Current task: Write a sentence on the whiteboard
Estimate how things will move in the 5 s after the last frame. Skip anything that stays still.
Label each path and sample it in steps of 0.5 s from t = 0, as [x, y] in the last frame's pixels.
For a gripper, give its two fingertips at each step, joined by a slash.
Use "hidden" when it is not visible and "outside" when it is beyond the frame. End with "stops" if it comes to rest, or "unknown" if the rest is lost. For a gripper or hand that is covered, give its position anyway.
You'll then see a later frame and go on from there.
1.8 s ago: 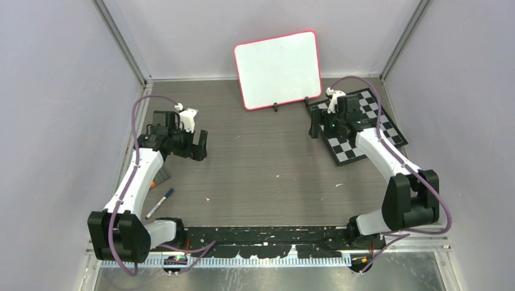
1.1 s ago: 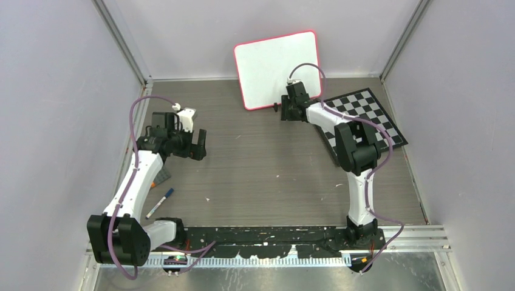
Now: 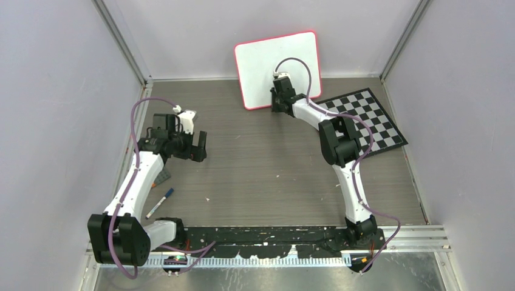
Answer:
red-framed whiteboard: [278, 70] [278, 73] [274, 83] [266, 98] [259, 115] [256, 119] [254, 123] [252, 125] [251, 125] [252, 125] [256, 123]
robot's left gripper: [184, 150]/[206, 155] [184, 150]/[206, 155] [183, 150]/[205, 155] [166, 148]/[190, 149] [159, 148]/[183, 145] [168, 146]/[191, 146] [178, 146]/[197, 150] [181, 149]/[200, 152] [180, 149]/[199, 151] [194, 154]/[210, 157] [207, 148]/[222, 153]
robot's right gripper: [274, 107]/[277, 107] [273, 110]/[276, 110] [267, 121]/[270, 120] [264, 136]/[267, 135] [259, 158]/[262, 157] [257, 175]/[270, 168] [287, 160]/[297, 156] [295, 156]/[306, 153] [290, 150]/[300, 146] [294, 150]/[294, 150] [292, 151]/[294, 150]

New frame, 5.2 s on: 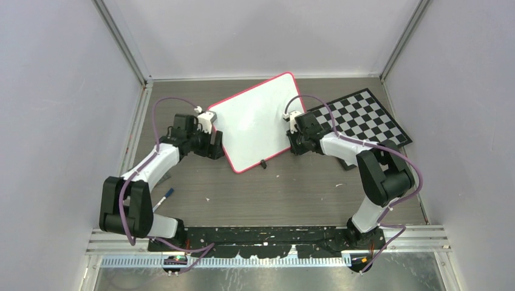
red-framed whiteboard: [258, 122] [258, 130] [256, 142] [255, 153] stops
white marker pen: [159, 203] [159, 203] [159, 203] [159, 203] [159, 203] [159, 203] [159, 203] [159, 203] hidden [153, 160] [171, 102]
blue marker cap: [169, 193] [169, 193] [169, 193] [169, 193] [169, 193] [169, 193] [169, 193] [169, 193] hidden [158, 145] [166, 86]
robot's left gripper: [209, 148]/[224, 153] [189, 143]/[209, 149] [183, 137]/[204, 139] [180, 138]/[201, 139] [157, 139]/[179, 140] [146, 180]/[164, 184] [149, 202]/[162, 207] [153, 196]/[163, 202] [158, 196]/[160, 197] [153, 155]/[154, 156] [172, 97]/[173, 97]
robot's right gripper: [293, 151]/[295, 149] [291, 160]/[293, 159] [289, 174]/[292, 173] [290, 181]/[296, 179] [287, 183]/[298, 178] [285, 176]/[298, 164] [289, 163]/[303, 152] [290, 159]/[304, 150] [292, 158]/[306, 148] [288, 140]/[303, 129] [272, 109]/[285, 105]

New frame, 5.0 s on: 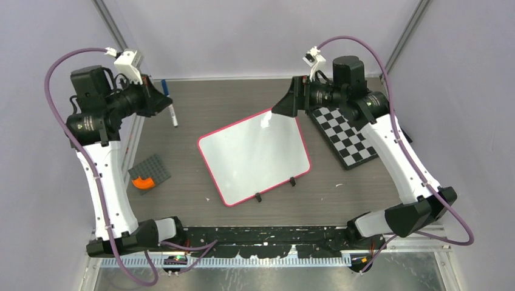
white marker pen: [170, 103] [212, 84] [218, 84] [230, 103] [250, 136] [257, 158] [257, 157] [259, 143] [261, 144] [262, 148] [262, 148]
blue marker cap: [165, 87] [201, 67] [206, 69] [217, 91] [236, 129] [242, 152] [241, 157] [245, 145] [248, 146] [249, 149] [249, 151]
robot's left gripper: [170, 99]/[170, 99] [210, 78]/[210, 78] [217, 79]/[217, 78] [218, 92]/[223, 88] [219, 117]/[228, 130] [244, 154]/[245, 161] [242, 161]/[243, 163] [248, 151]/[249, 153] [252, 153]/[253, 155] [253, 156]/[253, 158] [253, 158]/[253, 160]
robot's right gripper: [273, 110]/[287, 106] [238, 104]/[248, 103] [218, 111]/[223, 109] [231, 117]/[232, 117] [264, 159]/[264, 158] [271, 179]/[271, 178] [271, 181]/[272, 172] [265, 155]/[268, 154] [263, 156]/[264, 155] [266, 163]/[266, 162] [266, 163]/[267, 162]

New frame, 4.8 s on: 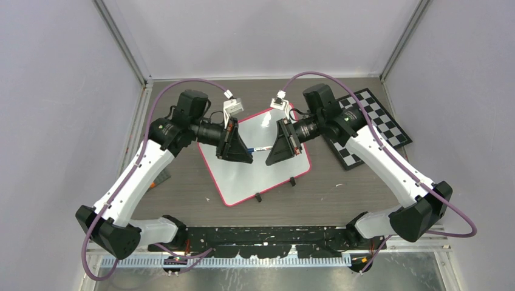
white marker pen: [262, 149] [262, 148] [262, 148] [262, 149] [263, 148] [265, 149] [268, 152] [268, 154] [268, 154] [271, 151] [280, 149]
blue marker cap: [249, 150] [249, 151] [249, 152] [249, 152] [251, 150] [253, 151] [253, 155] [253, 156] [254, 156] [249, 150] [212, 128]
robot's left gripper: [253, 158]/[253, 159] [253, 158]/[253, 160] [253, 158]/[253, 160] [253, 160]/[253, 162] [249, 148]/[251, 157] [251, 148]/[253, 159] [255, 156]/[255, 158] [255, 158]/[255, 159] [255, 157]/[256, 159] [256, 153]/[256, 155] [222, 135]/[223, 136]
robot's right gripper: [266, 164]/[267, 163] [265, 161]/[267, 160] [265, 158]/[266, 157] [265, 158]/[265, 158] [268, 157]/[269, 156] [270, 158]/[270, 158] [269, 162]/[269, 161] [270, 164]/[270, 163] [271, 166]/[271, 165] [274, 159]/[274, 159] [289, 156]/[290, 156]

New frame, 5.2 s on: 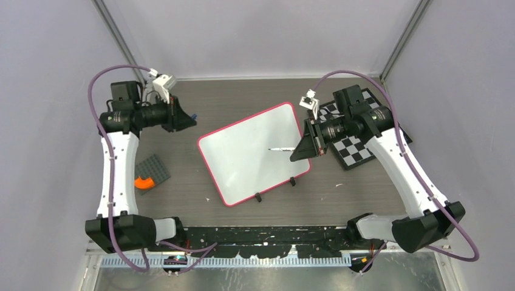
white marker pen: [285, 149] [290, 159] [285, 162] [290, 153] [292, 148] [279, 145] [265, 149] [257, 155] [250, 160] [242, 162] [235, 164]
blue marker cap: [193, 117] hidden hidden [195, 168] stops
robot's left gripper: [196, 121]/[197, 122] [184, 157]/[186, 157] [190, 167]/[192, 167] [185, 163]/[196, 165] [187, 123]/[198, 124] [208, 136]/[214, 136] [213, 140]/[214, 140] [217, 145]/[218, 145] stops
robot's right gripper: [291, 158]/[292, 157] [295, 167]/[296, 166] [291, 169]/[292, 167] [295, 160]/[296, 159] [300, 154]/[301, 152] [282, 152]/[284, 150] [268, 154]/[270, 152] [258, 160]/[259, 158] [257, 165]/[258, 163] [245, 166]/[246, 164] [241, 170]/[242, 168]

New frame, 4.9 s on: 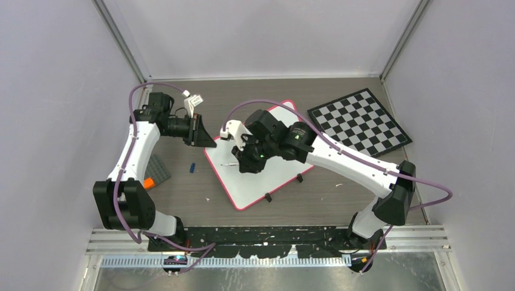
white marker pen: [236, 164] [233, 160] [230, 157] [228, 157] [228, 155] [232, 149] [233, 151] [231, 150] [231, 150] [233, 158] [235, 164]
robot's right gripper: [242, 169]/[242, 167] [240, 170]/[241, 168] [235, 163]/[236, 160] [231, 165]/[232, 162] [231, 161]/[232, 159] [237, 157]/[238, 155] [237, 159]/[238, 157] [234, 158]/[235, 155] [235, 158]/[236, 156] [237, 165]/[239, 163] [239, 170]/[240, 168]

